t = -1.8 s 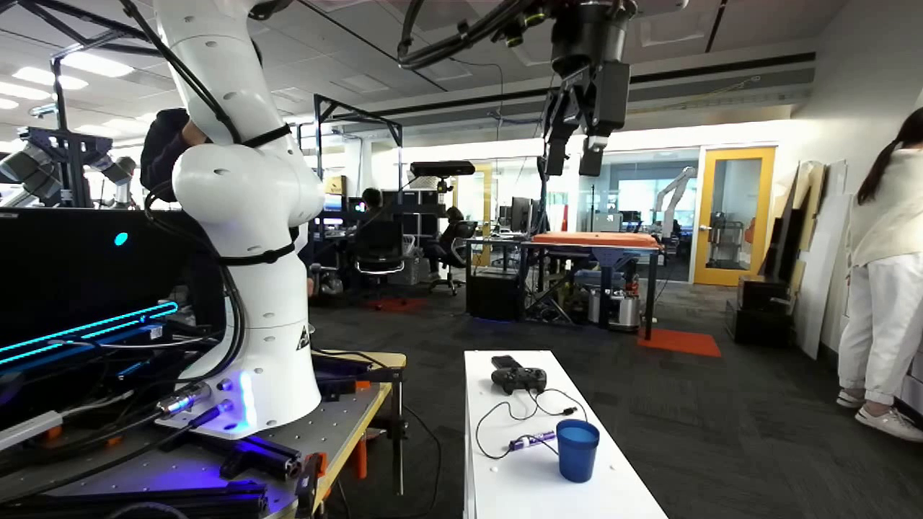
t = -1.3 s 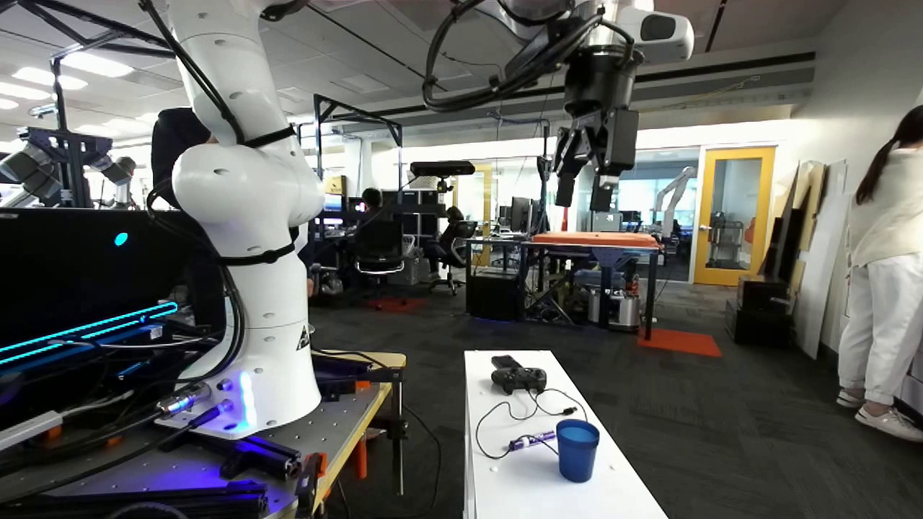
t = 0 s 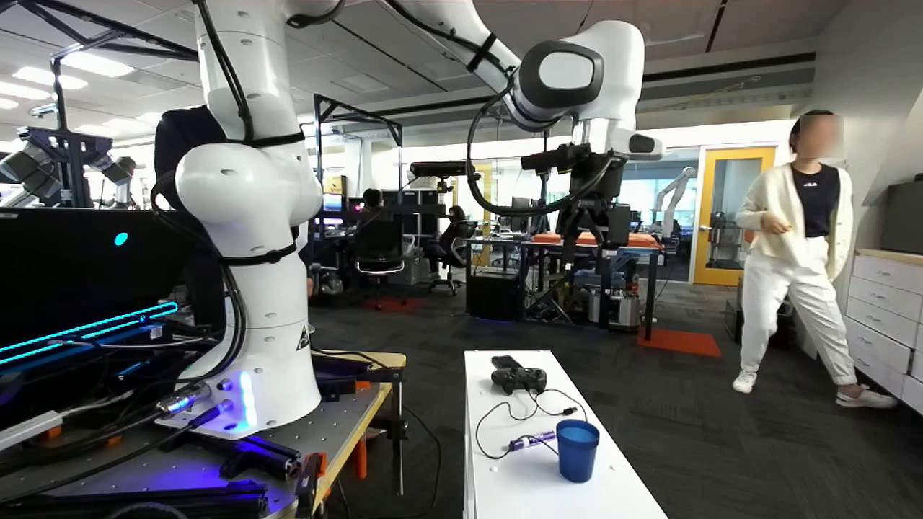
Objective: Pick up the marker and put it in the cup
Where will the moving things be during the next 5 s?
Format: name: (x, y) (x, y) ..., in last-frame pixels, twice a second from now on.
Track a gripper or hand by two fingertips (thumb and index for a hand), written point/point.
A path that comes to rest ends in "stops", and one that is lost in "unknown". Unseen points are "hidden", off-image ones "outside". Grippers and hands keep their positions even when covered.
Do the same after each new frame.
operator's hand: outside (205, 80)/(200, 76) (215, 89)/(209, 88) outside outside outside outside (172, 79)/(187, 83) (173, 89)/(189, 95) (172, 97)/(189, 102) (176, 104)/(193, 108)
gripper: (603, 274)/(570, 264) (602, 276)/(570, 266) (598, 306)/(567, 292) (586, 314)/(559, 296) (564, 318)/(537, 300) (558, 338)/(531, 319) (552, 365)/(526, 344) (551, 367)/(525, 346) (543, 379)/(518, 356) (547, 384)/(521, 364) (542, 390)/(516, 372)

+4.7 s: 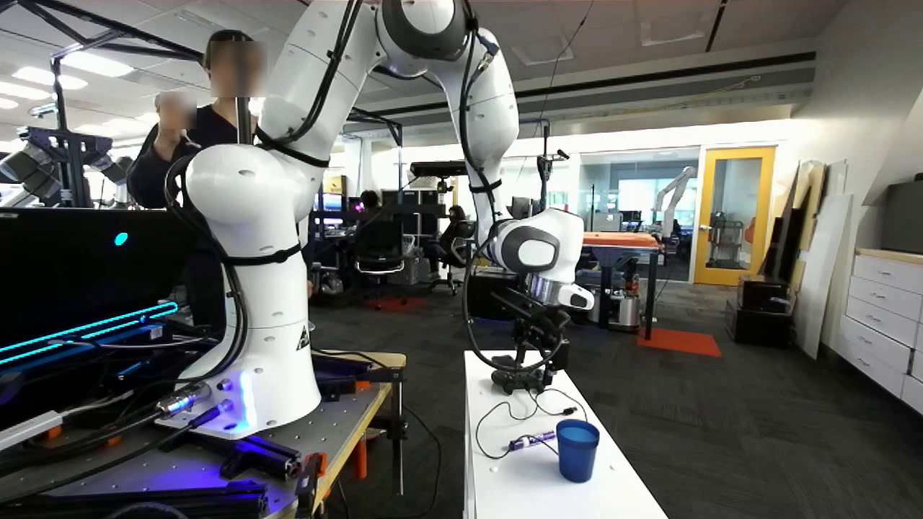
operator's hand: (172, 99)/(189, 104) (178, 106)/(195, 110) (184, 112)/(201, 116) (190, 118)/(206, 123) (189, 125)/(206, 131) (184, 128)/(201, 135) (179, 127)/(197, 134) (179, 128)/(196, 135) (180, 132)/(197, 139) (183, 130)/(200, 137) (186, 126)/(203, 133)
gripper: (546, 384)/(521, 365) (541, 396)/(514, 378) (550, 407)/(520, 390) (564, 412)/(533, 396) (562, 417)/(534, 400) (555, 423)/(528, 406) (557, 426)/(531, 409) (558, 429)/(532, 412) (555, 435)/(530, 418) (558, 442)/(533, 425) (571, 437)/(545, 419)

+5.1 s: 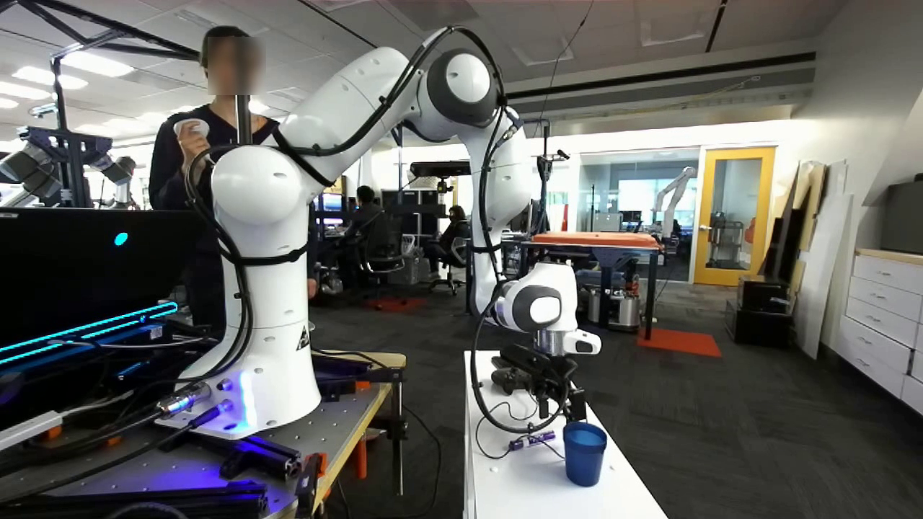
purple and white marker: (535, 440) (535, 440) (535, 440) (535, 440) (533, 438) (530, 435) (530, 433) (535, 428) (546, 421) (561, 411) (578, 401)
operator's hand: (186, 125)/(203, 133) (180, 126)/(199, 134) (177, 127)/(196, 134) (173, 128)/(191, 135) (170, 127)/(188, 136) (170, 124)/(188, 133) (173, 112)/(189, 121) (172, 99)/(188, 106) (172, 88)/(187, 94) (166, 78)/(183, 84) (161, 69)/(177, 76)
gripper: (571, 435)/(545, 418) (570, 432)/(545, 414) (566, 433)/(543, 415) (562, 435)/(539, 416) (551, 438)/(538, 426) (546, 434)/(542, 430) (546, 434)/(542, 430) (552, 432)/(547, 427) (563, 423)/(558, 419) (580, 411)/(574, 409) (597, 400)/(591, 398)

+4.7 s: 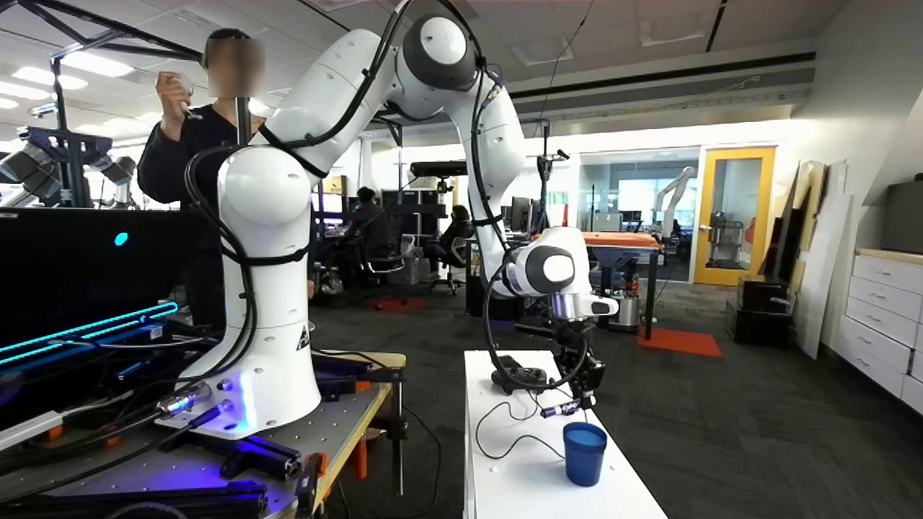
purple and white marker: (567, 408) (581, 397) (587, 389) (586, 385) (581, 386) (583, 388) (592, 383) (596, 376) stops
operator's hand: (163, 75)/(180, 81) (158, 68)/(174, 76) (148, 72)/(166, 79) (137, 76)/(154, 81) (130, 76)/(148, 81) (127, 73)/(146, 80) (124, 75)/(143, 81) (124, 82)/(144, 88) (126, 86)/(146, 94) (126, 93)/(146, 102) (122, 104)/(144, 112)
gripper: (587, 407)/(580, 405) (602, 396)/(595, 394) (608, 389)/(602, 388) (606, 380)/(601, 380) (602, 384)/(598, 382) (604, 385)/(601, 383) (613, 376)/(610, 374) (616, 364)/(613, 362) (617, 351)/(614, 350) (615, 359)/(612, 358) (613, 367)/(610, 366)

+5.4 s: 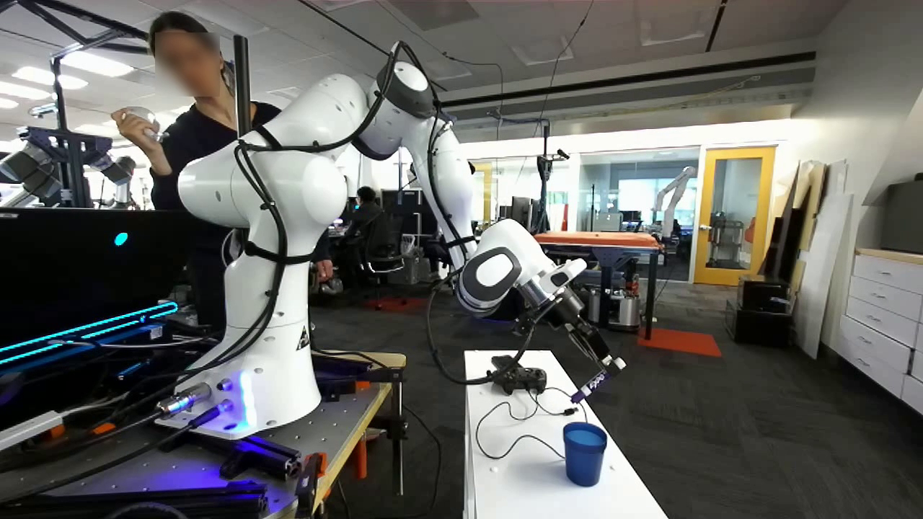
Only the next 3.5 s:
purple and white marker: (597, 379) (596, 388) (594, 395) (595, 406) (599, 412) (602, 418) (594, 435) (588, 448)
operator's hand: (120, 112)/(143, 121) (99, 114)/(122, 124) (94, 115)/(117, 127) (98, 118)/(120, 130) (103, 119)/(125, 131) (106, 114)/(130, 128) (106, 104)/(134, 123) (105, 97)/(137, 118)
gripper: (616, 372)/(612, 371) (615, 379)/(612, 378) (613, 388)/(611, 386) (612, 400)/(610, 399) (617, 403)/(616, 402) (626, 403)/(623, 401) (627, 400)/(621, 395) (623, 397)/(614, 391)

